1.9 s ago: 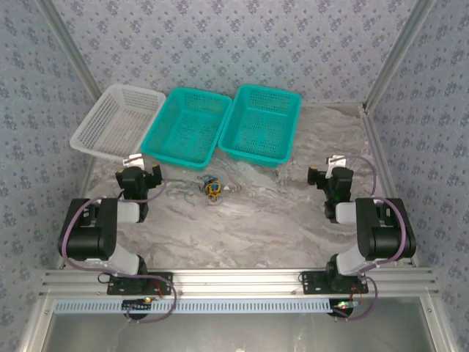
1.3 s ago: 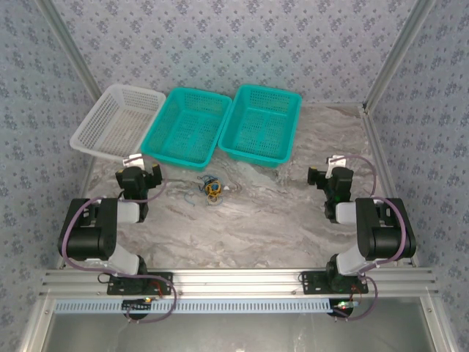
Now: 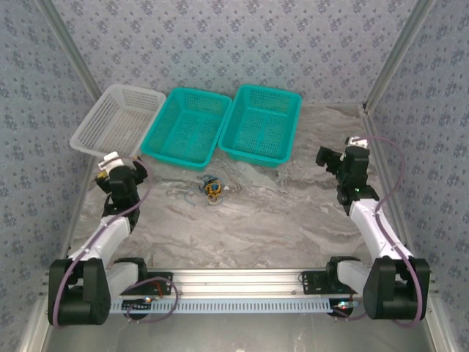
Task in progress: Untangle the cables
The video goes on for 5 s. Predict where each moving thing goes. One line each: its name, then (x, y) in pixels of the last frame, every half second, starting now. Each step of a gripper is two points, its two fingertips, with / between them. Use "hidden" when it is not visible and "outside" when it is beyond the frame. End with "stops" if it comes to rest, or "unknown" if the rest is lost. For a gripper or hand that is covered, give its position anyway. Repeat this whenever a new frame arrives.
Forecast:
blue cable: (201, 190) (201, 190) hidden hidden hidden hidden (237, 189) (247, 190) (256, 191) stops
blue cable: (207, 189) (207, 189) hidden hidden hidden hidden (237, 191) (245, 194) (254, 196) stops
blue cable: (210, 188) (210, 188) hidden hidden hidden hidden (237, 189) (247, 191) (256, 192) stops
black cable: (209, 186) (209, 186) hidden hidden hidden hidden hidden (250, 186) (252, 187) stops
yellow cable: (213, 191) (213, 191) hidden hidden hidden hidden (233, 188) (243, 188) (252, 189) stops
robot's left gripper: (107, 172)/(132, 160) (120, 189)/(138, 169) (171, 206)/(194, 193) (199, 194)/(224, 188) (197, 194)/(219, 191) (206, 192)/(216, 191) (223, 196)/(223, 196) (243, 193)/(243, 193) (252, 197)/(252, 197) stops
robot's right gripper: (325, 150)/(351, 158) (305, 164)/(325, 178) (298, 166)/(316, 182) (298, 167)/(317, 184) (299, 169)/(317, 186) (300, 171)/(320, 186) (293, 177)/(315, 189) (275, 185)/(292, 192) (265, 187)/(274, 188) (264, 182)/(270, 182) (264, 185)/(268, 185)

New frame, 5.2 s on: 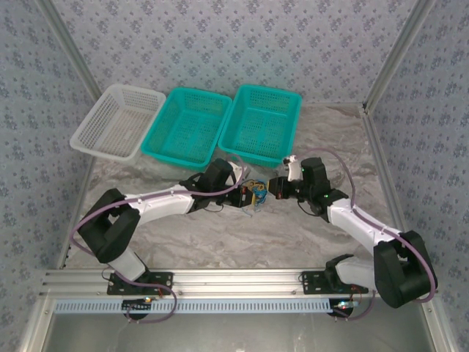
blue cable: (259, 192) (259, 191) (261, 185) (260, 185) (265, 181) (285, 172) (304, 162) (332, 145) (336, 130) (305, 117) (289, 106)
black cable: (254, 188) (251, 190) (253, 198) stops
yellow cable: (255, 190) (251, 190) (249, 202) stops
robot's left gripper: (253, 199)/(253, 199) (248, 198)/(250, 199) (229, 193)/(248, 195) (244, 178)/(263, 187) (252, 181)/(263, 184) (251, 188)/(260, 189) (251, 188)/(260, 189) (246, 187)/(258, 188) (239, 183)/(258, 185) (224, 178)/(246, 178) (218, 178)/(241, 177)
robot's right gripper: (267, 184)/(267, 184) (269, 178)/(270, 178) (270, 173)/(271, 173) (268, 170)/(269, 170) (271, 162)/(271, 162) (295, 133)/(295, 133) (338, 115)/(339, 115) (379, 119)/(380, 120) (359, 108)/(360, 108) (318, 85)/(319, 85) (305, 53)/(305, 53)

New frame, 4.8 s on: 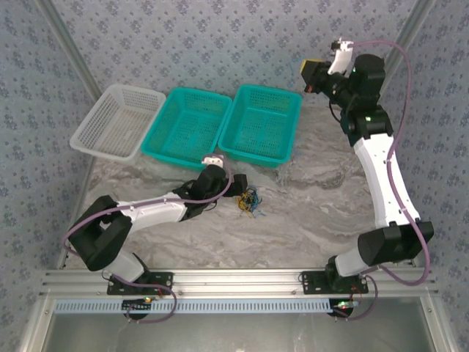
blue cable: (295, 103) (279, 111) (265, 119) (263, 125) (262, 128) stops
robot's left gripper: (219, 179)/(242, 178) (218, 178)/(241, 176) (221, 181)/(244, 180) (225, 180)/(248, 180) (224, 182)/(247, 181) (224, 185)/(247, 184) (219, 192)/(242, 191) (215, 199)/(236, 194) (216, 200)/(237, 194) (217, 203)/(238, 197) (221, 197)/(242, 193)
robot's right gripper: (304, 62)/(304, 62) (300, 53)/(301, 53) (271, 101)/(277, 100) (275, 114)/(299, 114) (293, 150)/(318, 154) (275, 182)/(299, 187) (256, 195)/(279, 198) (254, 193)/(270, 198) (256, 210)/(269, 210) (255, 214)/(266, 210) (258, 215)/(261, 214)

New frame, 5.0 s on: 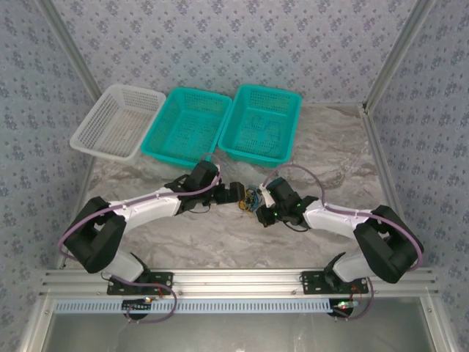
blue cable: (255, 202) (256, 199) (260, 198) (264, 196) (265, 196) (263, 193) (255, 189) (256, 187) (254, 185) (252, 181) (250, 177)
blue cable: (254, 199) (254, 198) (258, 197) (263, 200) (263, 202) (262, 200) (253, 196) (257, 202) (249, 201) (243, 202) (243, 203)
black cable: (249, 198) (250, 198) (254, 199) (259, 202) (260, 203) (259, 202) (253, 199) (254, 202) (251, 199) (245, 198) (243, 198)
yellow cable: (245, 202) (248, 202) (252, 202) (256, 205) (257, 206) (256, 205) (253, 204) (257, 207) (256, 204) (253, 200) hidden
robot's left gripper: (221, 197)/(242, 193) (232, 186)/(251, 194) (241, 175)/(257, 191) (250, 173)/(261, 189) (263, 178)/(272, 194) (270, 179)/(270, 179) (259, 164)/(259, 164) (261, 159)/(261, 159) (261, 159)/(261, 159) (258, 153)/(258, 153) (258, 152)/(258, 152)
robot's right gripper: (259, 215)/(261, 214) (261, 205)/(262, 204) (266, 193)/(266, 193) (262, 182)/(263, 182) (262, 175)/(263, 175) (265, 169)/(266, 170) (270, 177)/(286, 177) (262, 188)/(273, 186) (247, 175)/(260, 174) (243, 173)/(256, 172) (239, 177)/(253, 175)

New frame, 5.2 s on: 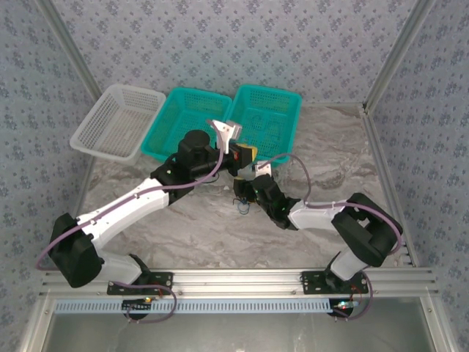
blue cable: (250, 175) (254, 155) (261, 141) (265, 137) stops
blue cable: (243, 203) (244, 201) (244, 199) (244, 199) (244, 199) (244, 199) (244, 199) (245, 199) (247, 199) (251, 199) (256, 198)
black cable: (243, 198) (244, 196) (244, 194) (244, 194) (244, 194) (244, 194) (244, 194) (245, 194) (245, 194) (250, 195) (255, 196)
robot's left gripper: (255, 151)/(255, 151) (251, 130)/(251, 130) (255, 120)/(255, 120) (257, 113)/(272, 113) (248, 133)/(271, 134) (242, 146)/(265, 148) (229, 166)/(252, 163) (216, 178)/(240, 171) (214, 179)/(238, 172) (223, 186)/(243, 180) (234, 193)/(248, 189)
robot's right gripper: (238, 179)/(258, 177) (254, 182)/(280, 182) (285, 183)/(310, 190) (287, 185)/(311, 193) (283, 186)/(307, 193) (276, 185)/(300, 193) (262, 189)/(282, 196) (242, 188)/(258, 192) (245, 191)/(256, 194) (255, 193)/(259, 194) (257, 193)/(259, 194)

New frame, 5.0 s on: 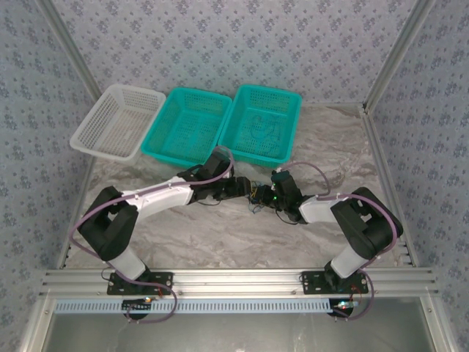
blue cable: (256, 198) (255, 197) (255, 197) (255, 197) (254, 196) (254, 194) (254, 194) (255, 194) (255, 194) (274, 199) hidden
black cable: (255, 196) (255, 196) (255, 196) (255, 195) (256, 193) (257, 191) (258, 189) (259, 187) (259, 185) (265, 171) (258, 164)
robot's left gripper: (233, 193)/(248, 189) (240, 200)/(252, 198) (243, 201)/(252, 199) (246, 200)/(246, 200) (246, 190)/(246, 190) (249, 184)/(249, 184) (257, 173)/(257, 173) (261, 171)/(261, 171) (265, 165)/(265, 165) (267, 149)/(267, 149) (251, 129)/(251, 129)
robot's right gripper: (257, 193)/(259, 194) (257, 192)/(259, 193) (257, 191)/(259, 192) (256, 191)/(259, 192) (257, 189)/(261, 191) (262, 181)/(272, 184) (257, 182)/(267, 178) (255, 178)/(262, 175) (258, 175)/(262, 174) (258, 179)/(262, 178) (260, 185)/(265, 184)

